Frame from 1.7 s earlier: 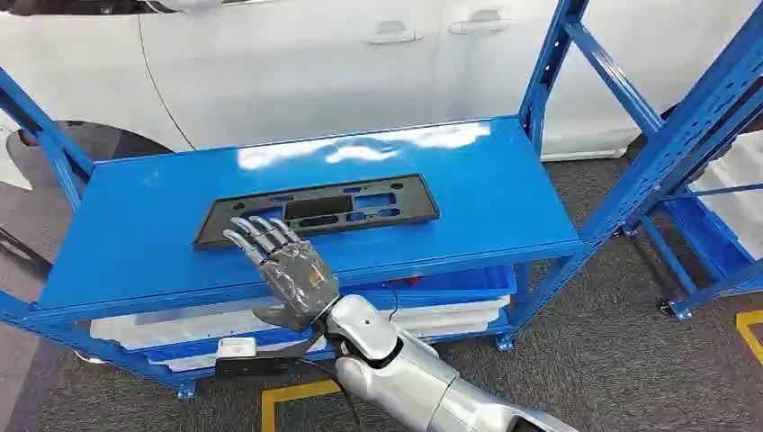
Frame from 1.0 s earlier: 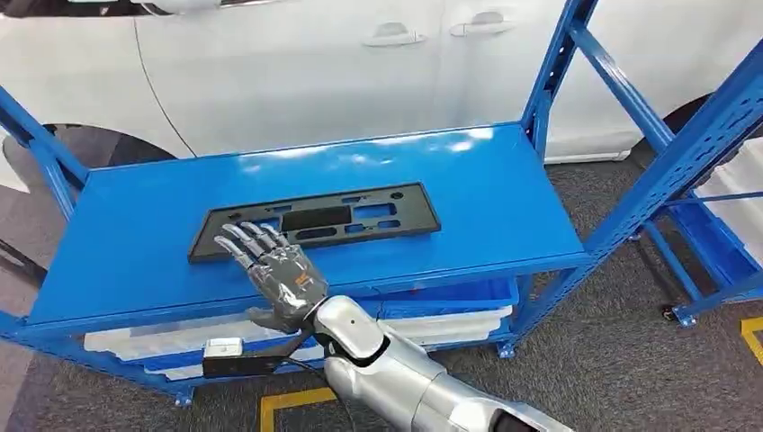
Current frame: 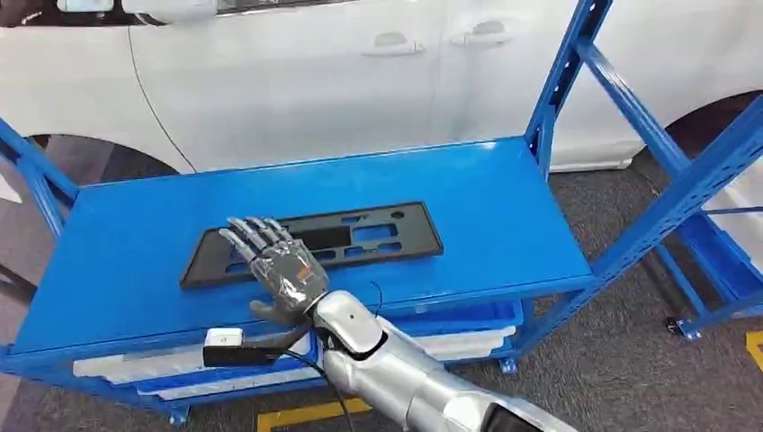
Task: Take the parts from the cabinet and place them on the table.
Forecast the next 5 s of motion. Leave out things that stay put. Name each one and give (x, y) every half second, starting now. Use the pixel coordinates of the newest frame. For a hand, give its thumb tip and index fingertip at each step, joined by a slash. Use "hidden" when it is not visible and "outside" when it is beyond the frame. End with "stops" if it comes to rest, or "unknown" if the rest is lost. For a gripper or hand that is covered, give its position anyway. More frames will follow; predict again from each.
black plastic license plate holder: (314, 243) (313, 249) (312, 254) (312, 258) (314, 260) (322, 258) (330, 254) (339, 252) (327, 228) (359, 152) (436, 110)
right five-fingered robot hand: (250, 306)/(221, 232) (260, 311)/(231, 239) (270, 316)/(240, 246) (285, 310)/(257, 247) (302, 296)/(278, 244) (313, 286)/(292, 244) (323, 277)/(304, 244) (333, 269)/(315, 244) (332, 245)/(315, 219) (376, 176)/(374, 149) (450, 144)/(473, 115)

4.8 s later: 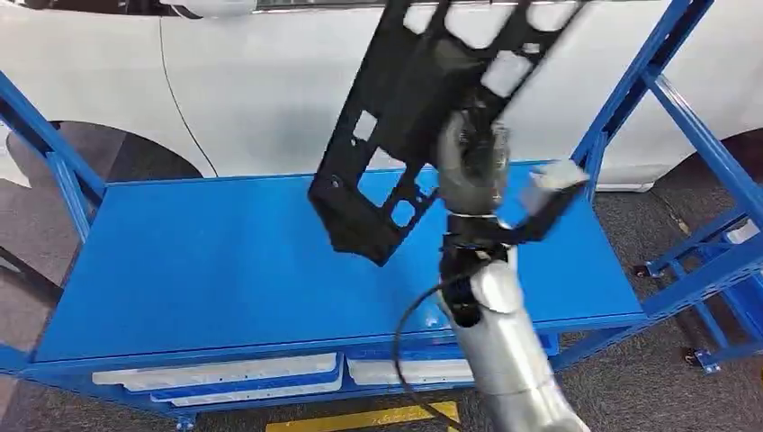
black plastic license plate holder: (439, 91) (431, 139) (423, 188) (420, 227) (432, 231) (426, 238) (421, 248) (421, 262) (422, 277) (444, 257) (466, 237)
right five-fingered robot hand: (453, 117)/(475, 93) (445, 184)/(471, 149) (437, 251)/(468, 205) (433, 304)/(467, 250) (447, 305)/(479, 254) (445, 306)/(477, 257) (442, 312)/(473, 264) (442, 322)/(474, 274) (442, 332)/(477, 286) (462, 318)/(497, 271) (481, 304)/(517, 255)

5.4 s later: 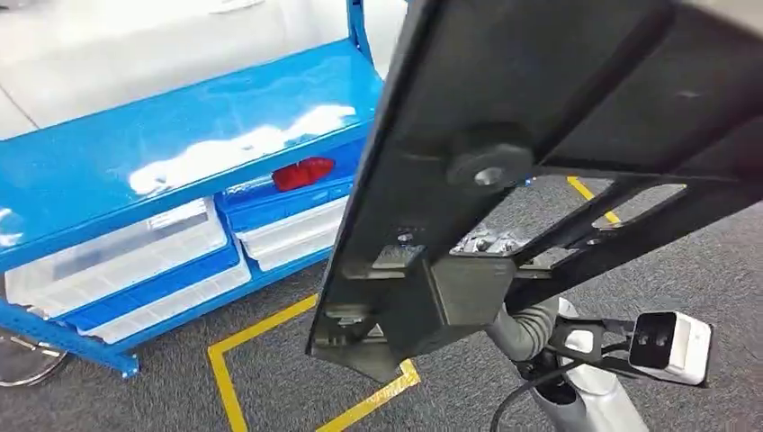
black plastic license plate holder: (472, 246) (460, 279) (501, 234) (485, 240) (477, 237) (473, 229) (470, 224) (467, 218) (465, 212) (465, 191) (470, 187)
right five-fingered robot hand: (494, 310)/(532, 258) (486, 335)/(522, 289) (510, 313)/(544, 258) (501, 307)/(537, 257) (496, 301)/(533, 251) (494, 293)/(532, 243) (491, 283)/(530, 239) (489, 272)/(528, 235) (490, 262)/(528, 228) (484, 242)/(520, 210) (488, 239)/(525, 209)

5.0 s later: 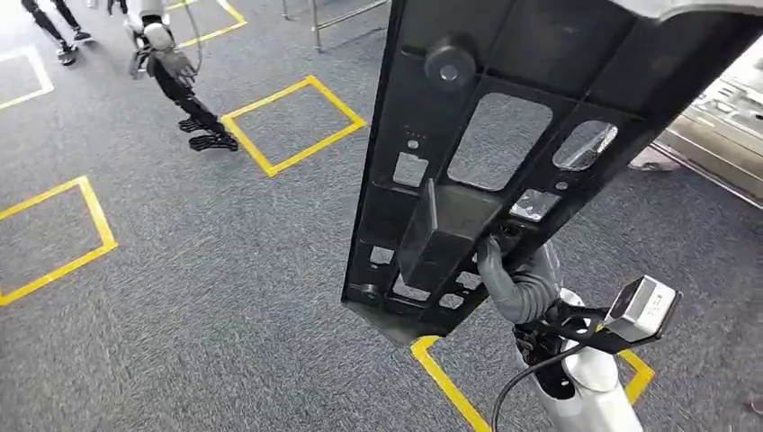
black plastic license plate holder: (470, 187) (465, 184) (462, 180) (462, 183) (465, 187) (453, 185) (449, 183) (438, 183) (427, 182) (420, 180) (420, 185)
right five-fingered robot hand: (488, 239)/(525, 209) (482, 240)/(516, 209) (480, 238)/(514, 207) (481, 239)/(515, 209) (484, 241)/(520, 212) (473, 241)/(508, 211) (469, 239)/(502, 209) (458, 239)/(490, 208) (452, 239)/(480, 208) (446, 238)/(474, 208) (445, 242)/(475, 211)

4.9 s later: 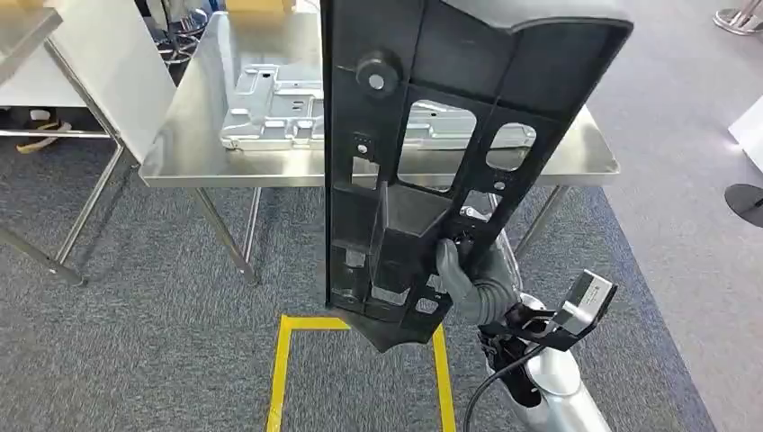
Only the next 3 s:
black plastic license plate holder: (420, 185) (421, 183) (422, 186) (431, 181) (439, 182) (441, 182) (432, 191)
right five-fingered robot hand: (445, 242)/(475, 211) (446, 239)/(476, 208) (448, 241)/(479, 210) (453, 237)/(485, 207) (459, 238)/(493, 206) (459, 238)/(495, 206) (453, 244)/(487, 214)

